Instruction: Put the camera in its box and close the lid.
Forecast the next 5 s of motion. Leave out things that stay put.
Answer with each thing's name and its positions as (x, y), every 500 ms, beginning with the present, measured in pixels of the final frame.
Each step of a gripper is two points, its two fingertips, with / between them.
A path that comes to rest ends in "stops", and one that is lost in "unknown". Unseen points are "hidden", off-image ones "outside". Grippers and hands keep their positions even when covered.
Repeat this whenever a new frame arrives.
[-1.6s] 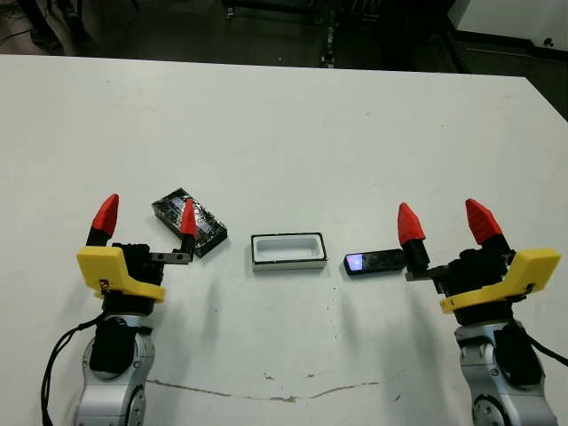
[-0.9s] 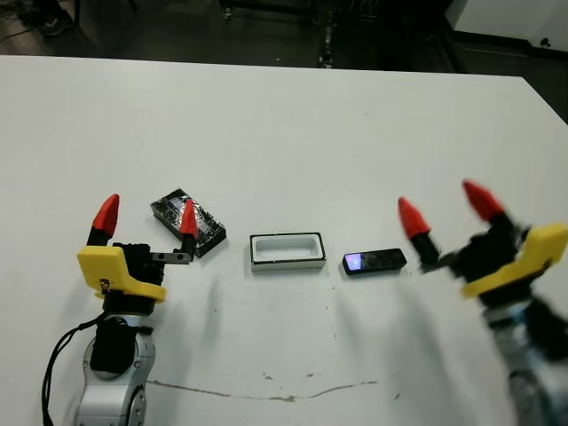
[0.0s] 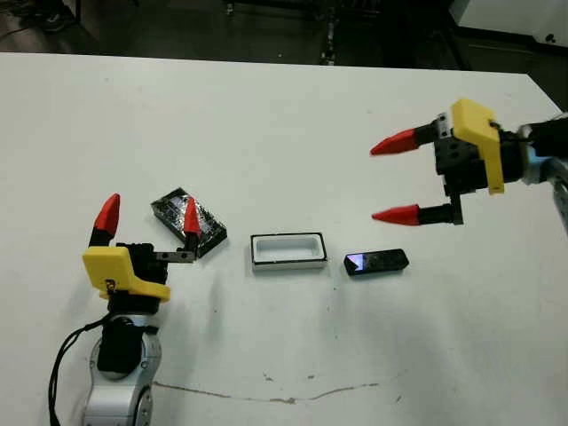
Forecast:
small black camera: (375, 262) (375, 262) (375, 262) (375, 262) (376, 263) (376, 264) (375, 264) (366, 257) (335, 235) (304, 214) (294, 229)
right gripper: (372, 217)/(370, 153) (375, 250)/(361, 193) (377, 277)/(353, 225) (376, 279)/(354, 230) (372, 278)/(355, 239) (368, 277)/(356, 249) (364, 275)/(357, 256) (355, 266)/(349, 247) (322, 240)/(320, 222) (290, 214)/(291, 197) (277, 230)/(280, 213)

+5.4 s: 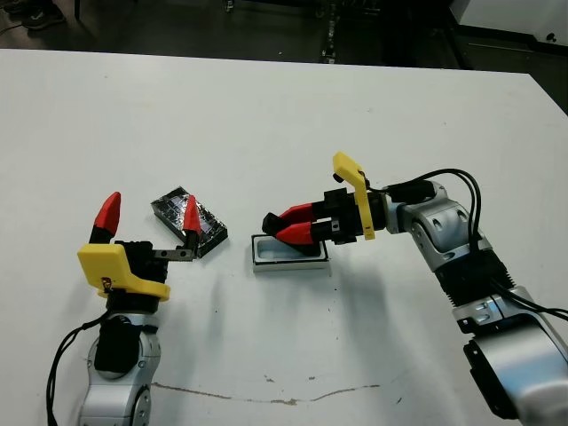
small black camera: (292, 234) (291, 239) (290, 245) stops
left gripper: (118, 192)/(192, 195) (118, 193)/(192, 195) (119, 193)/(193, 196) (118, 193)/(192, 196) (118, 193)/(192, 195) (118, 194)/(192, 196) (113, 191)/(188, 194) (91, 161)/(172, 175) (99, 91)/(166, 140) (186, 96)/(179, 170) (210, 157)/(168, 215)
right gripper: (275, 235)/(277, 218) (275, 243)/(276, 225) (275, 254)/(274, 233) (275, 258)/(273, 237) (276, 264)/(273, 238) (281, 267)/(280, 222) (293, 233)/(300, 183) (340, 175)/(367, 143) (410, 188)/(427, 184) (421, 202)/(425, 199) (413, 207)/(418, 204)

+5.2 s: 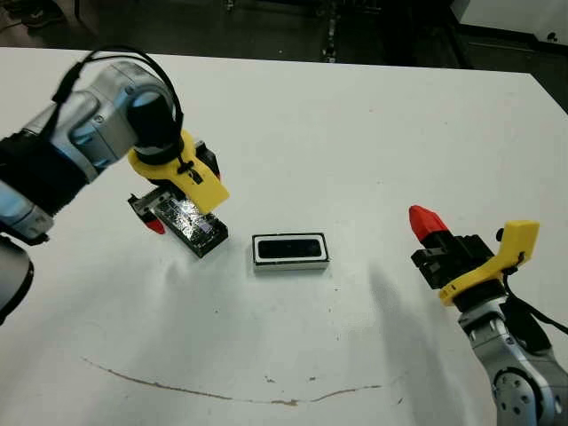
glossy black box lid: (190, 222) (190, 222) (190, 222) (190, 222) (190, 222) (190, 222) (190, 222) (192, 221) (202, 211) stops
left gripper: (220, 181)/(164, 233) (224, 193)/(165, 236) (225, 202)/(168, 244) (224, 204)/(170, 246) (223, 205)/(171, 247) (219, 205)/(172, 246) (207, 205)/(171, 237) (206, 201)/(175, 233) (209, 188)/(191, 222) (206, 175)/(200, 210) (214, 171)/(204, 208)
right gripper: (410, 209)/(414, 206) (398, 215)/(403, 213) (397, 217)/(401, 214) (397, 216)/(401, 213) (397, 215)/(402, 213) (398, 215)/(402, 212) (398, 214)/(402, 211) (397, 214)/(401, 212) (394, 216)/(398, 213) (390, 217)/(395, 213) (389, 217)/(393, 214)

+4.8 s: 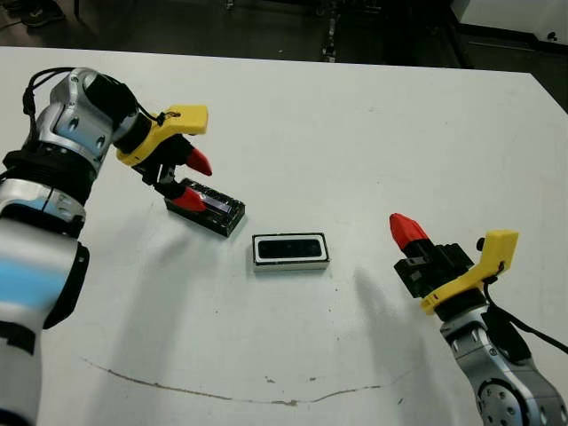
glossy black box lid: (205, 208) (205, 208) (205, 208) (205, 208) (205, 208) (204, 211) (202, 214) (208, 216) (210, 198) (212, 201) (221, 214)
left gripper: (211, 175)/(206, 210) (214, 174)/(200, 213) (213, 179)/(193, 219) (214, 184)/(188, 225) (216, 189)/(187, 231) (217, 194)/(192, 230) (217, 198)/(195, 231) (223, 199)/(201, 232) (219, 180)/(208, 219) (213, 183)/(217, 222) (219, 196)/(228, 233)
right gripper: (390, 217)/(395, 213) (387, 219)/(391, 216) (383, 221)/(388, 219) (381, 223)/(386, 221) (380, 225)/(385, 222) (380, 225)/(384, 223) (380, 225)/(384, 222) (381, 224)/(385, 221) (381, 224)/(385, 222) (378, 225)/(382, 222) (375, 226)/(379, 224)

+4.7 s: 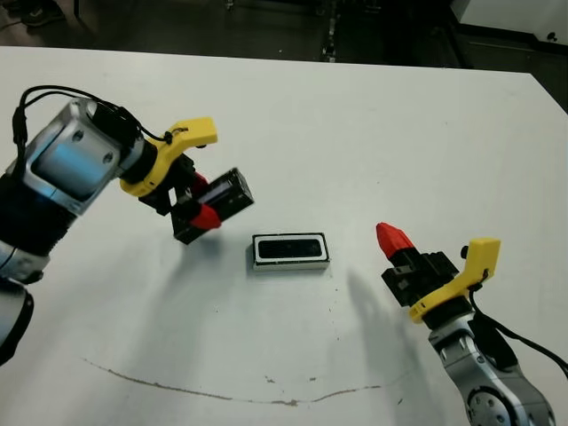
glossy black box lid: (213, 206) (225, 218) (237, 230) (250, 235) (261, 239) (267, 242) (271, 244) (274, 245) (277, 246) (280, 245) (283, 247)
left gripper: (210, 188)/(220, 225) (223, 199)/(232, 237) (236, 210)/(243, 249) (249, 215)/(256, 256) (260, 219)/(268, 259) (267, 221)/(276, 260) (270, 223)/(280, 261) (275, 224)/(285, 262) (280, 224)/(289, 263) (280, 225)/(291, 262) (287, 227)/(295, 267)

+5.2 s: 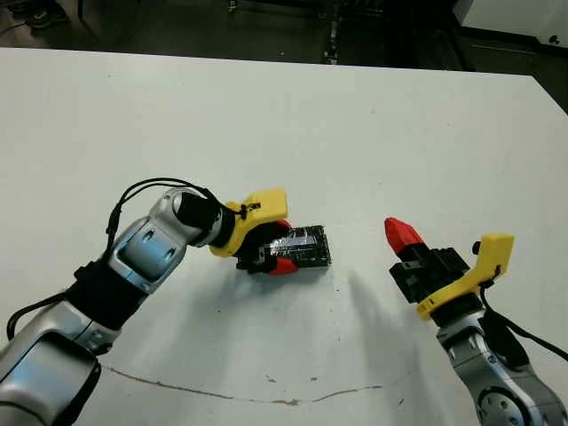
left gripper: (292, 228)/(297, 270) (297, 229)/(300, 270) (298, 229)/(308, 270) (309, 225)/(316, 274) (317, 222)/(321, 278) (315, 221)/(317, 278) (308, 213)/(319, 268) (303, 211)/(322, 261) (287, 197)/(311, 236) (261, 171)/(291, 196) (269, 181)/(291, 195)
right gripper: (385, 220)/(390, 217) (392, 218)/(397, 216) (395, 217)/(399, 214) (395, 217)/(399, 214) (395, 216)/(399, 213) (395, 213)/(399, 211) stops

